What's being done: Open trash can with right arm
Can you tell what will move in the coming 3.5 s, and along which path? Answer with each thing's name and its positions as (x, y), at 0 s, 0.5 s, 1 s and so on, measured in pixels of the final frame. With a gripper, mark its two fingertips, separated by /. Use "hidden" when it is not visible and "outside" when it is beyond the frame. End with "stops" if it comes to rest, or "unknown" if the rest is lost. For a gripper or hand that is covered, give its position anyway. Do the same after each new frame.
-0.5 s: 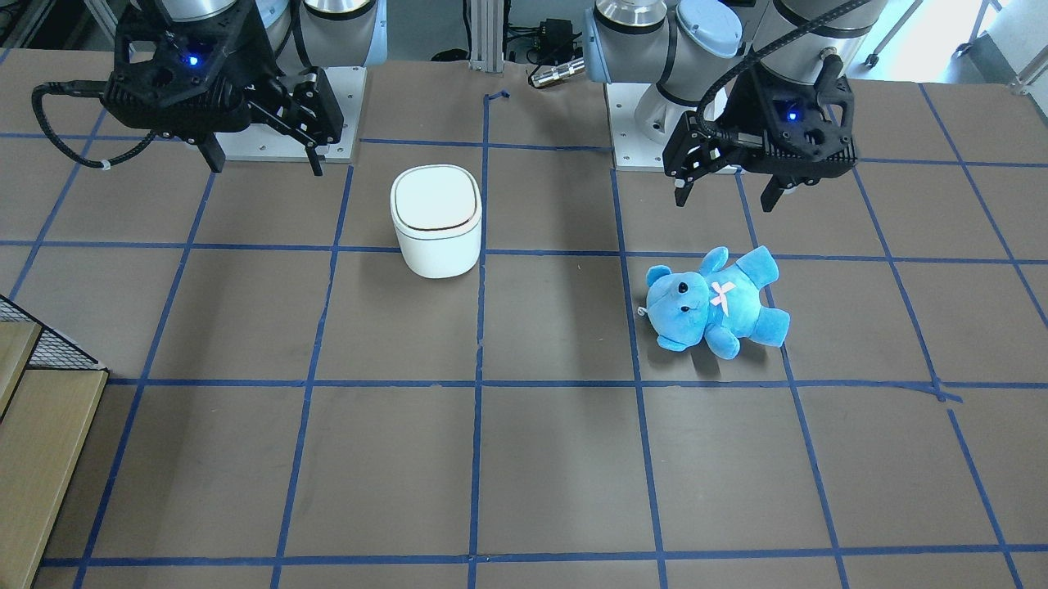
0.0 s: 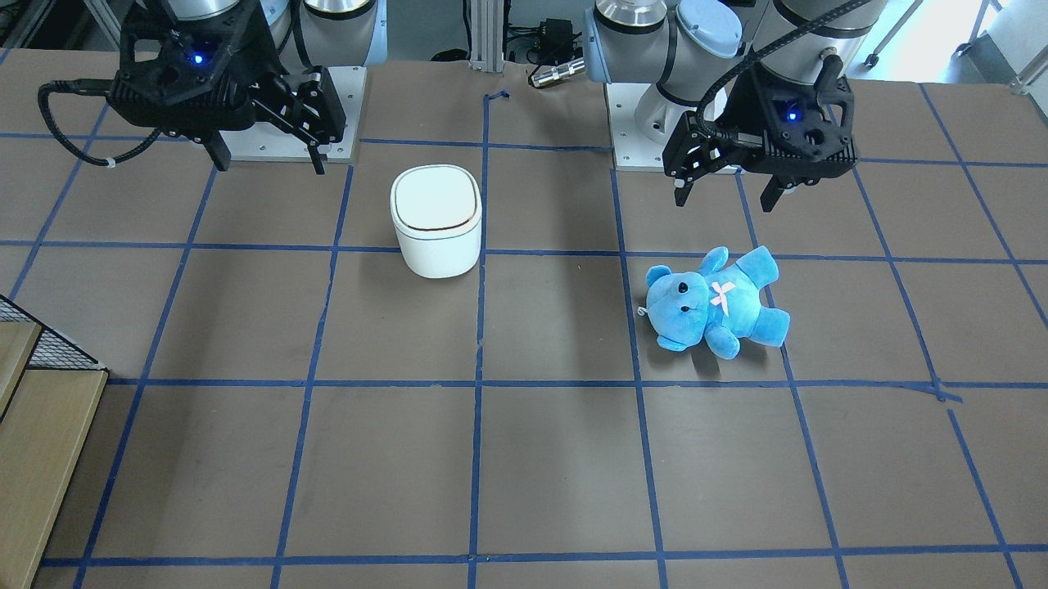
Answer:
white trash can lid: (436, 196) (436, 196) (436, 196) (436, 196) (437, 195) (443, 187) (450, 178) (454, 173)
robot's right gripper: (319, 168)/(229, 163) (363, 158)/(324, 155) (424, 181)/(424, 181) (433, 195)/(433, 195) (437, 197)/(435, 197) (445, 167)/(384, 164) (348, 164)/(262, 158) (303, 162)/(212, 156)

